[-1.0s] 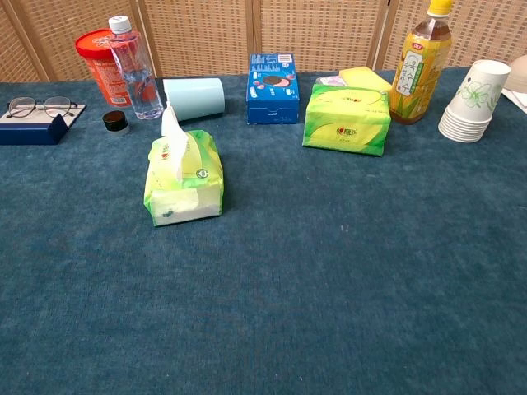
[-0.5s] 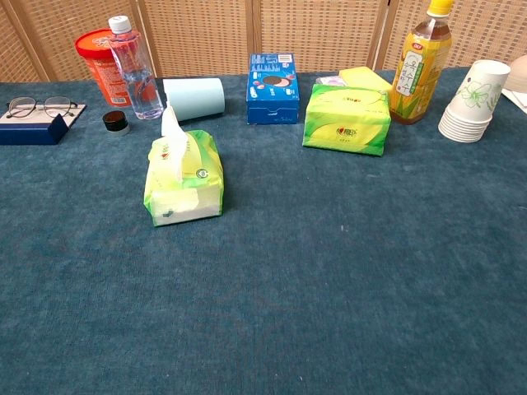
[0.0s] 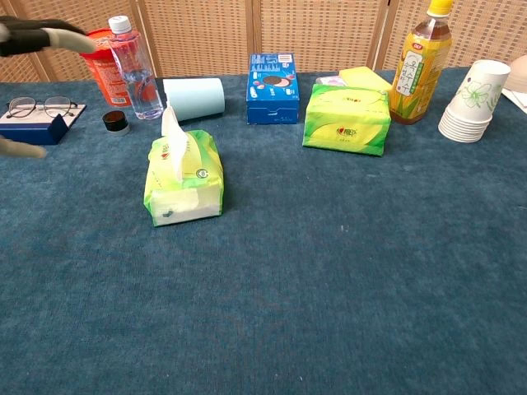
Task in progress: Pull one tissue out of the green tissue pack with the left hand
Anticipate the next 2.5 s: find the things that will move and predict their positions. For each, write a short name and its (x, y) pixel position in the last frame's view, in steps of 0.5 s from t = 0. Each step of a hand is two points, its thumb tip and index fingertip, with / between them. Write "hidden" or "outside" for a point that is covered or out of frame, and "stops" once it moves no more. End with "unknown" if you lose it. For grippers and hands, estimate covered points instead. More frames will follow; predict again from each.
white tissue: (175, 144) (175, 144) (173, 146) (155, 135) (120, 103) (77, 187)
left robot hand: (44, 153)/(94, 48) (141, 161)/(192, 81) (167, 158)/(191, 116) (128, 128)/(118, 119) (53, 81)/(41, 68) outside

